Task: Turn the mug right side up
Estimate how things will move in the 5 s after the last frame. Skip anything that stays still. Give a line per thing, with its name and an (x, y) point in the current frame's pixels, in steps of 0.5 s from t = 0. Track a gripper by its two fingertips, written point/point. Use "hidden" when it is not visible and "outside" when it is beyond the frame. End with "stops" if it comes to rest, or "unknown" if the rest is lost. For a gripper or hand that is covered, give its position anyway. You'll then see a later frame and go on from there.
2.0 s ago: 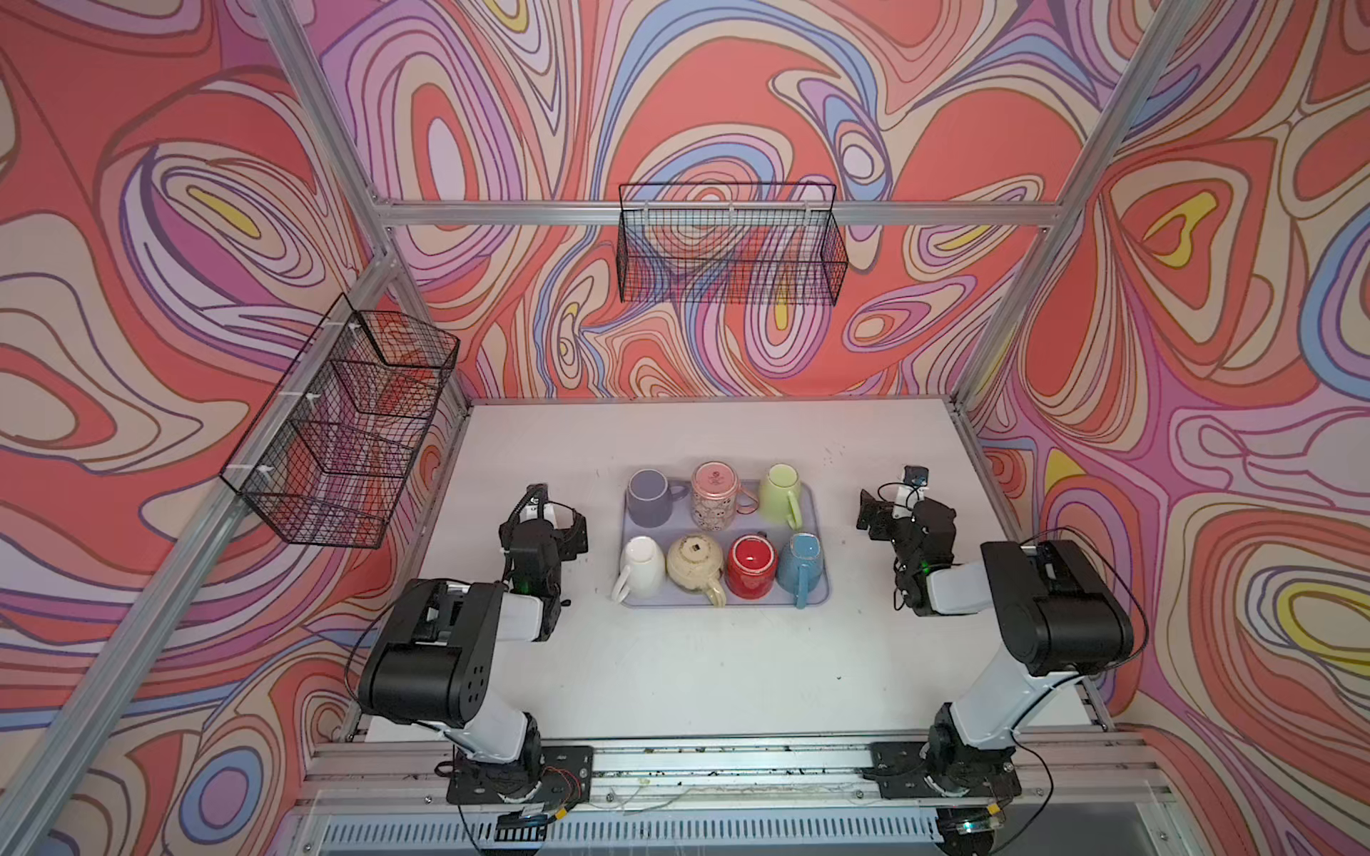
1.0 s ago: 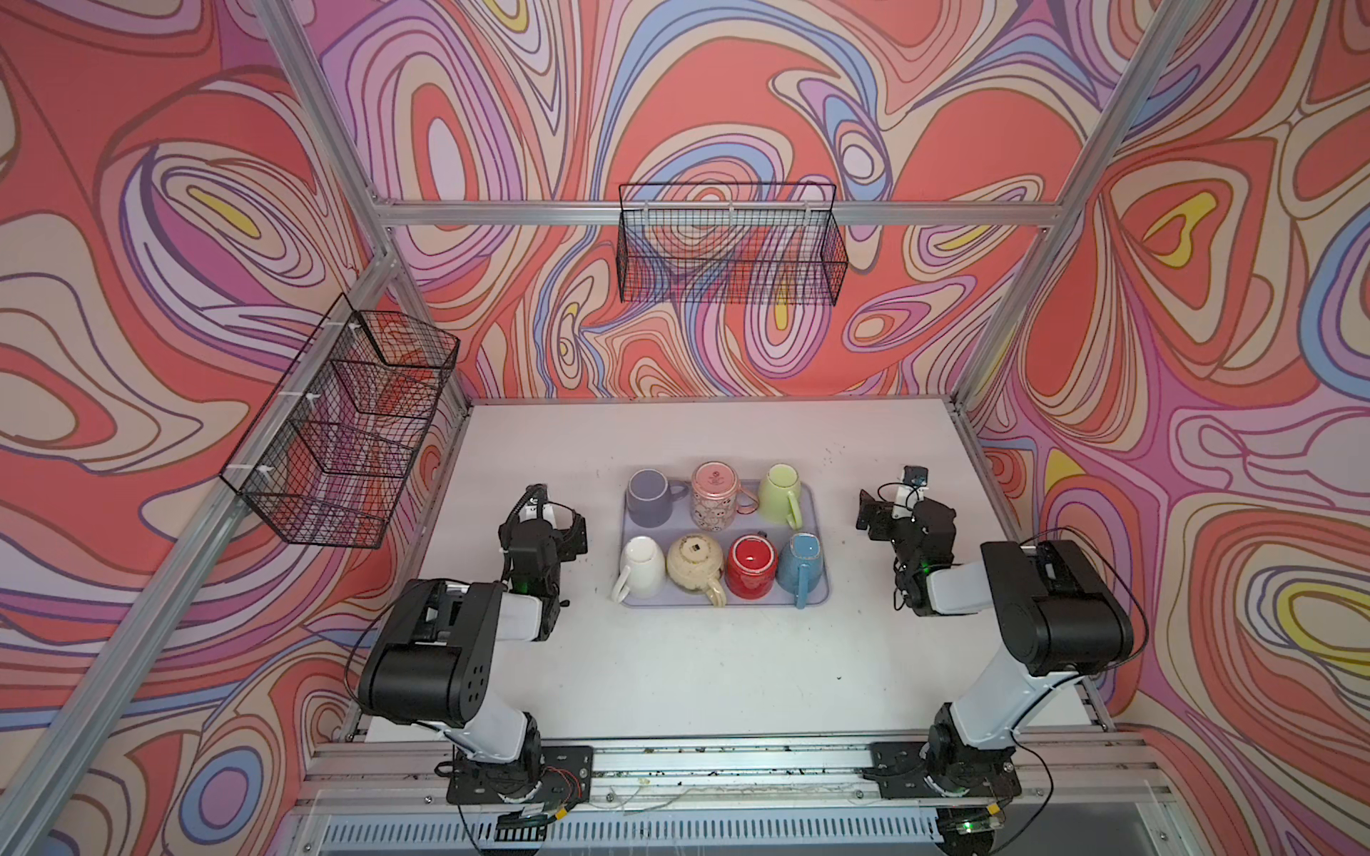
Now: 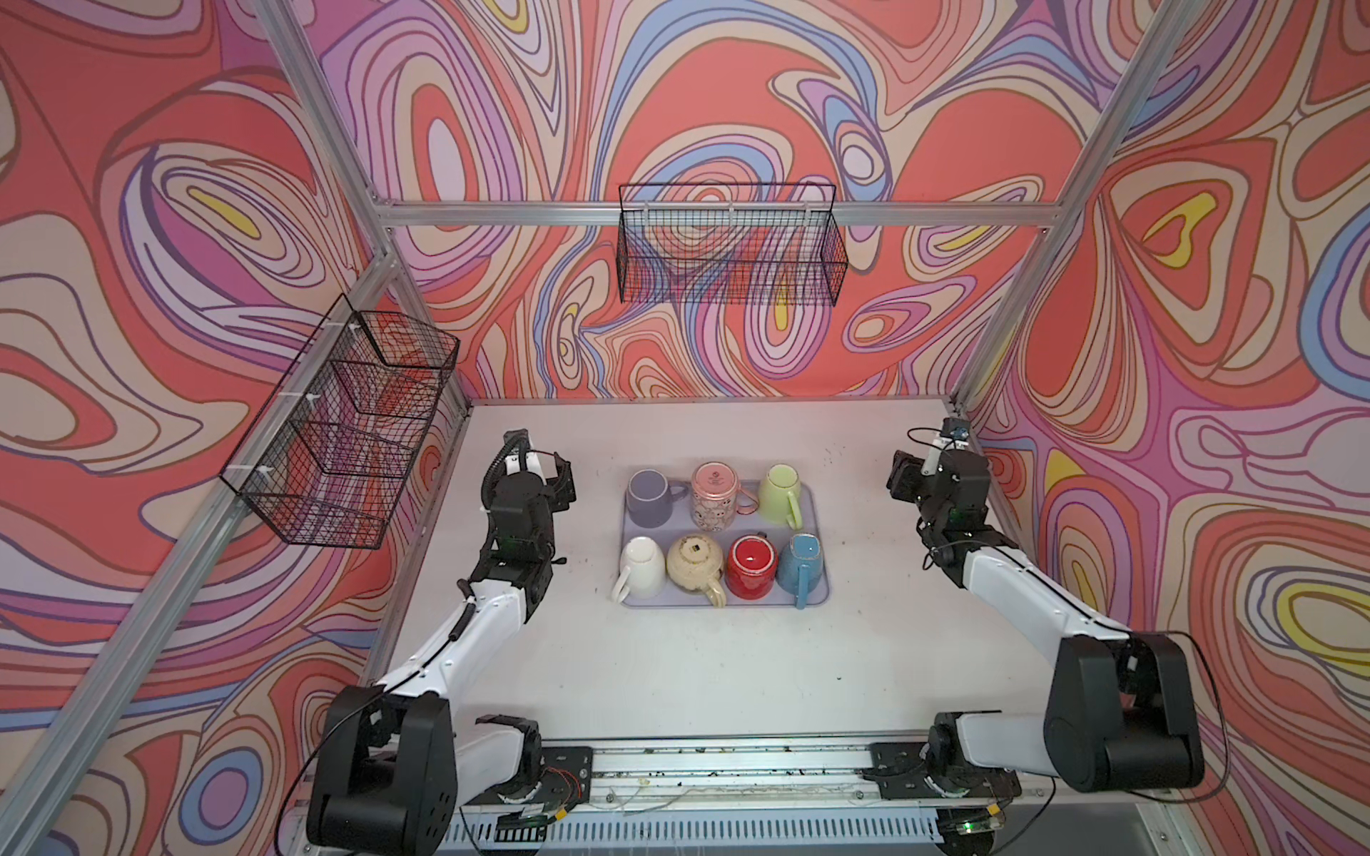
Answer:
blue mug: (801, 565) (801, 565) (801, 565) (801, 565) (800, 564) (799, 560) (802, 554) (804, 547) (820, 503) (814, 458) (779, 437)
robot's left gripper: (508, 462)/(556, 455) (580, 423)/(628, 431) (625, 479)/(663, 495) (627, 480)/(665, 496) (627, 480)/(665, 496) (627, 480)/(665, 496) (627, 480)/(665, 496) (627, 481)/(665, 496) (629, 479)/(667, 493) (648, 486)/(682, 496) (690, 472)/(716, 479)
robot's right gripper: (896, 454)/(930, 461) (875, 485)/(904, 492) (805, 567)/(834, 567) (797, 589)/(824, 591) (789, 586)/(812, 588) (794, 594)/(810, 596) (802, 593)/(808, 594) (807, 579)/(813, 579) (821, 535)/(827, 536) (809, 492)/(813, 492) (772, 470)/(774, 470)

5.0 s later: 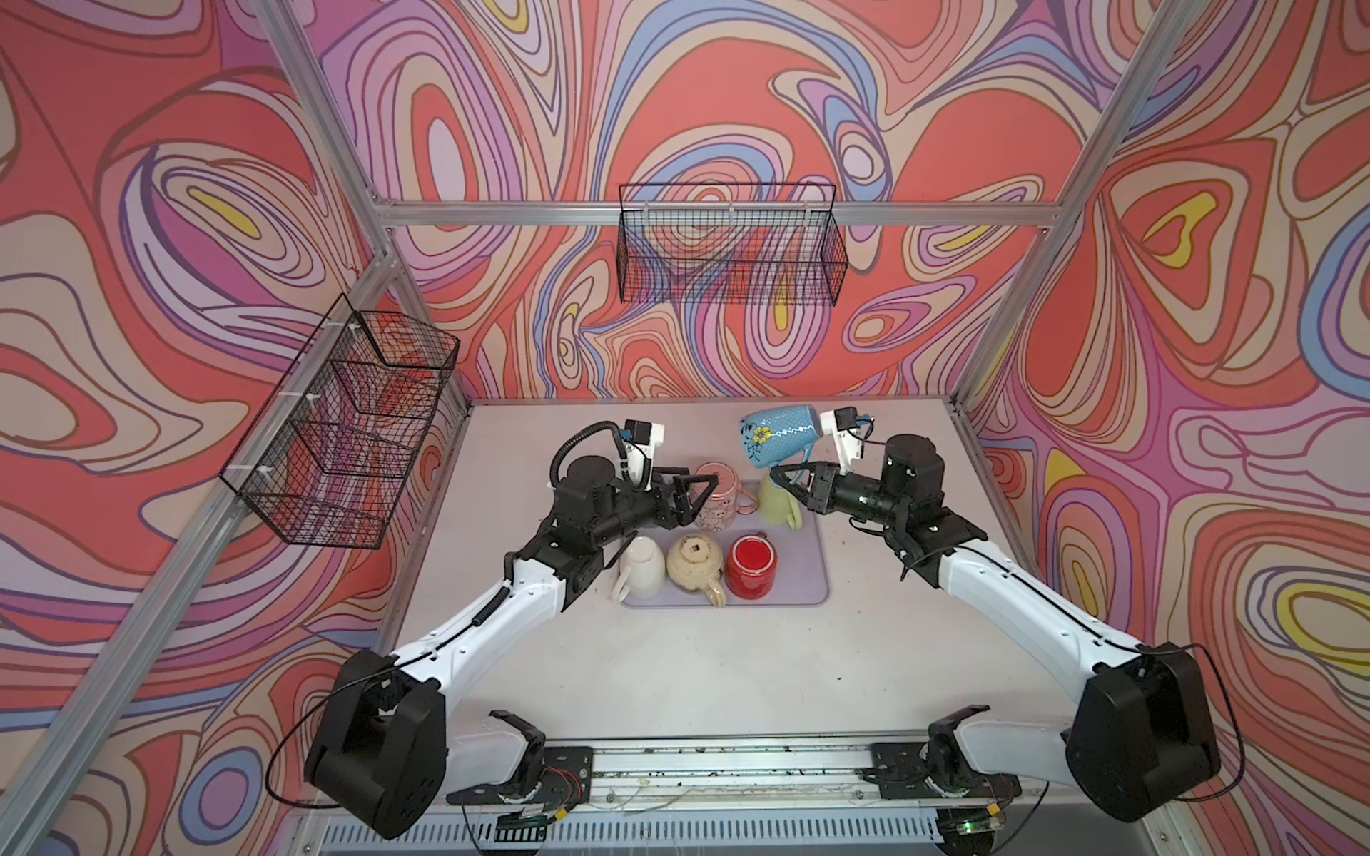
blue mug: (779, 437) (766, 430) (753, 437) (749, 437) (741, 442) (712, 446) (641, 442) (586, 438) (572, 447) (559, 456) (556, 460)
robot's left gripper: (690, 472)/(716, 479) (722, 462)/(739, 469) (738, 452)/(749, 459) (744, 452)/(750, 456) (748, 454)/(750, 456) (719, 456)/(721, 457) (653, 449)/(657, 450) (600, 469)/(604, 470) (575, 452)/(579, 453) (572, 450)/(575, 451) (572, 464)/(574, 465)
robot's right gripper: (772, 470)/(774, 470) (761, 467)/(762, 466) (749, 476)/(749, 475) (744, 478)/(745, 477) (744, 481)/(745, 481) (740, 480)/(744, 477) (753, 476)/(761, 474) (770, 473)/(782, 472) (774, 495)/(786, 495) stops

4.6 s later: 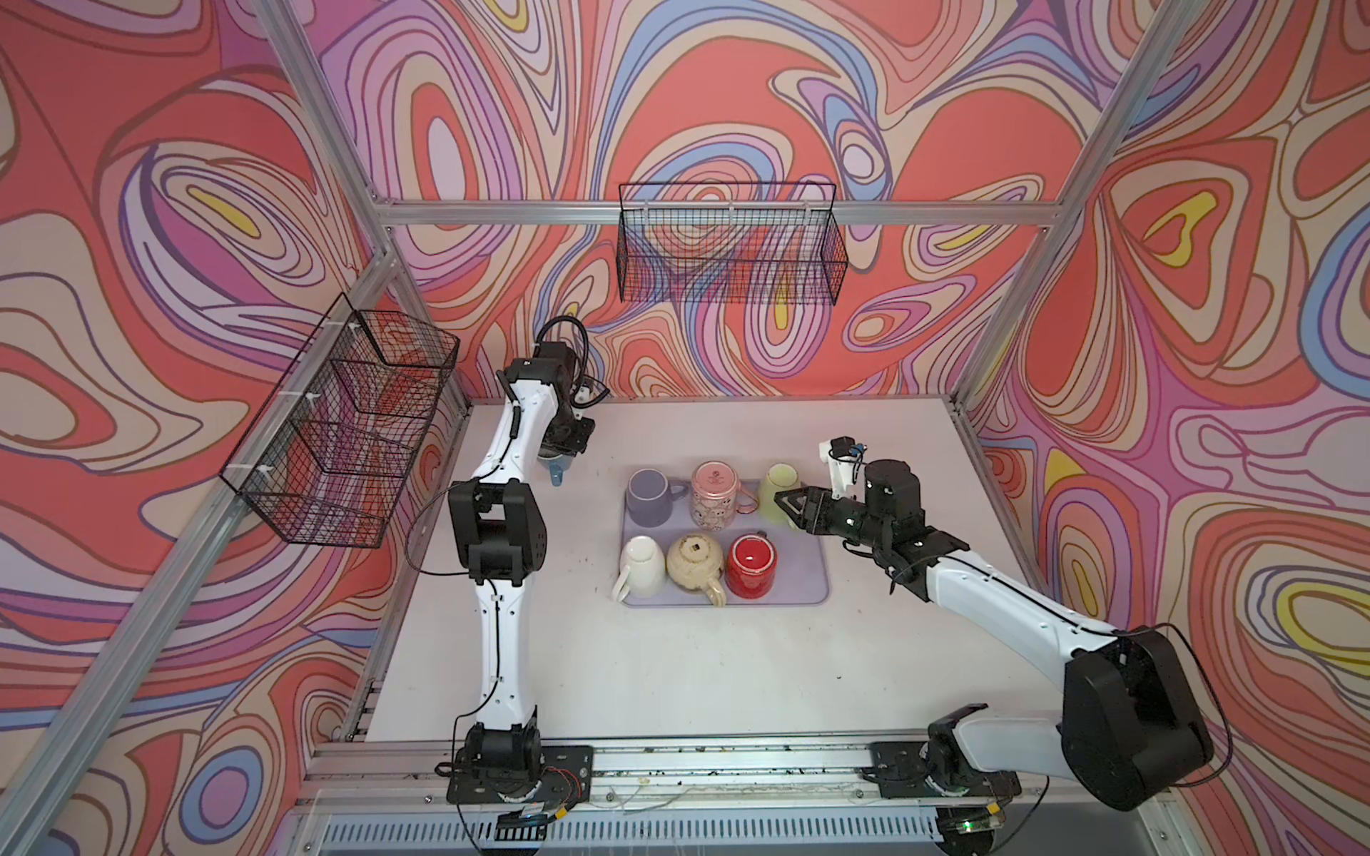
robot's left gripper: (571, 452)/(574, 453) (572, 466)/(575, 467) (571, 468)/(576, 469) (565, 464)/(581, 469) (552, 424)/(577, 430) (564, 470)/(594, 476) (572, 487)/(599, 492) (578, 485)/(605, 490) (582, 485)/(608, 490) (585, 485)/(610, 489) (610, 494)/(634, 502)
robot's right gripper: (776, 496)/(787, 497) (776, 497)/(787, 498) (776, 498)/(787, 500) (776, 500)/(787, 502) (771, 502)/(784, 503) (741, 519)/(756, 517) (734, 533)/(751, 531) (768, 530)/(769, 530) (799, 551)/(808, 552) (809, 552)/(820, 549) (805, 569)/(814, 559)

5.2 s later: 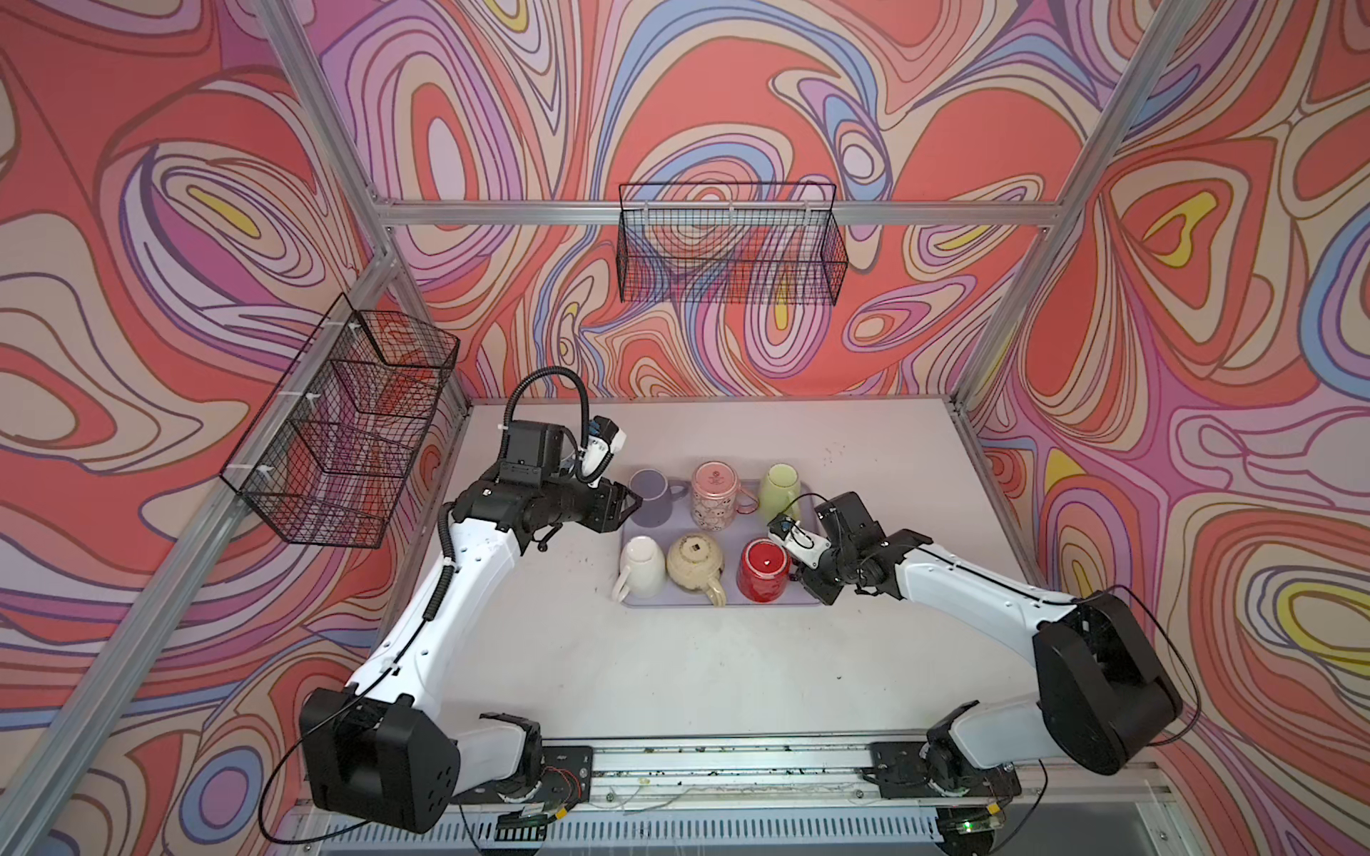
red mug: (764, 569) (757, 571) (752, 568) (753, 562) (760, 537) (769, 471) (754, 432) (743, 426) (735, 424) stops
robot's left gripper: (618, 493)/(640, 502) (620, 493)/(642, 503) (620, 493)/(642, 503) (619, 493)/(641, 503) (620, 490)/(642, 499) (635, 468)/(657, 473) (702, 454)/(716, 462) (719, 441)/(731, 450) (733, 439)/(743, 448) stops
robot's right gripper: (798, 578)/(805, 567) (790, 588)/(794, 579) (782, 589)/(784, 585) (781, 583)/(783, 580) (784, 560)/(787, 557) (783, 504)/(786, 502) (754, 465)/(756, 463) (749, 463)/(750, 461) (737, 467)/(738, 465) stops

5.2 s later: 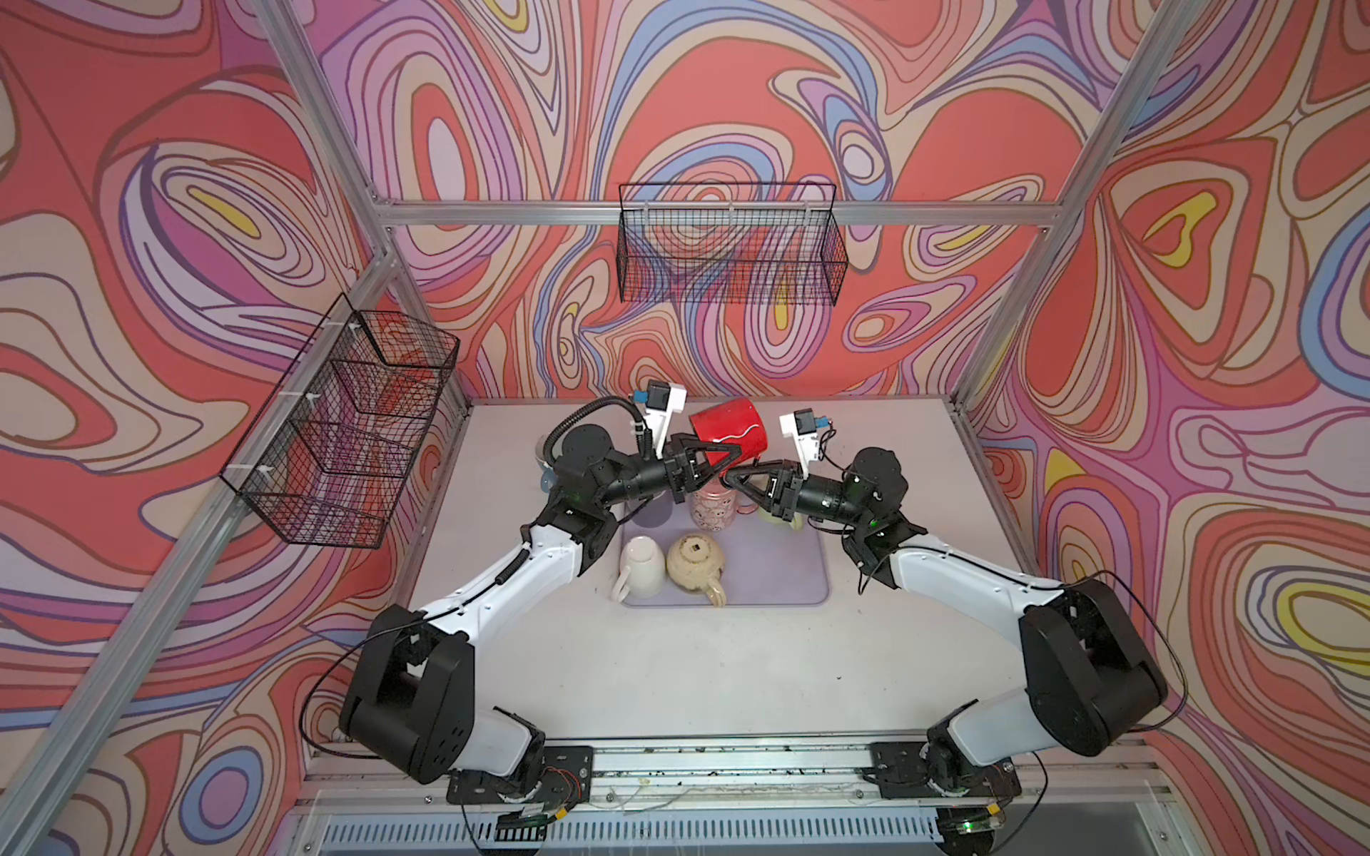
red mug: (728, 432) (668, 426) (617, 409) (606, 426) (606, 443) (606, 458) stops
robot's left gripper: (735, 446)/(737, 448) (681, 437)/(683, 438) (623, 409)/(627, 409) (628, 423)/(631, 424) (626, 452)/(629, 453) (625, 465)/(628, 465) (619, 464)/(623, 465) (611, 461)/(625, 465) (605, 419)/(628, 425) (588, 444)/(615, 451) (588, 485)/(621, 495)
robot's right gripper: (728, 473)/(729, 471) (736, 465)/(740, 461) (748, 469)/(755, 466) (761, 480)/(768, 478) (762, 481)/(770, 480) (761, 485)/(769, 483) (761, 487)/(769, 485) (761, 487)/(768, 485) (754, 501)/(765, 497) (726, 564)/(746, 549) (712, 595)/(731, 581)

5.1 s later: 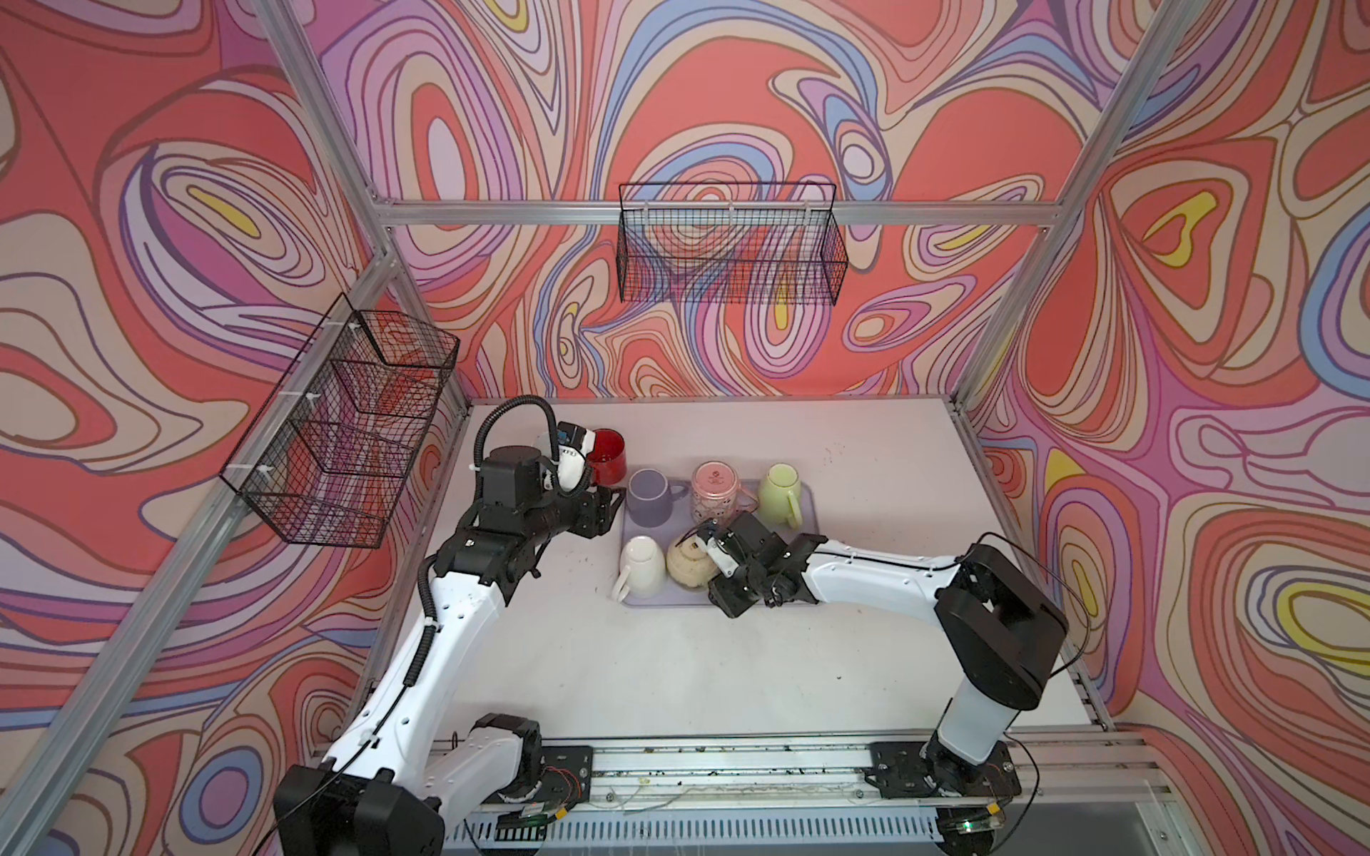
round beige mug: (693, 561) (695, 557) (698, 547) (707, 522) (741, 464) (741, 449) (741, 438) (741, 437) (735, 440) (698, 444) (653, 445)
robot's left gripper: (590, 482)/(624, 492) (594, 479)/(626, 488) (595, 479)/(627, 489) (596, 479)/(627, 488) (647, 474)/(675, 482) (689, 453)/(710, 461) (724, 450)/(739, 458) (737, 449)/(740, 452) (741, 454)/(742, 456) (723, 455)/(724, 456) (668, 457)/(670, 457)
robot's right gripper: (712, 599)/(729, 586) (713, 593)/(719, 588) (715, 593)/(720, 589) (720, 561)/(725, 558) (737, 501)/(740, 501) (732, 488)/(733, 487) (732, 485)/(732, 484) (729, 484)/(729, 484) (730, 488)/(729, 487) (721, 492)/(721, 490) (727, 484)/(727, 481)

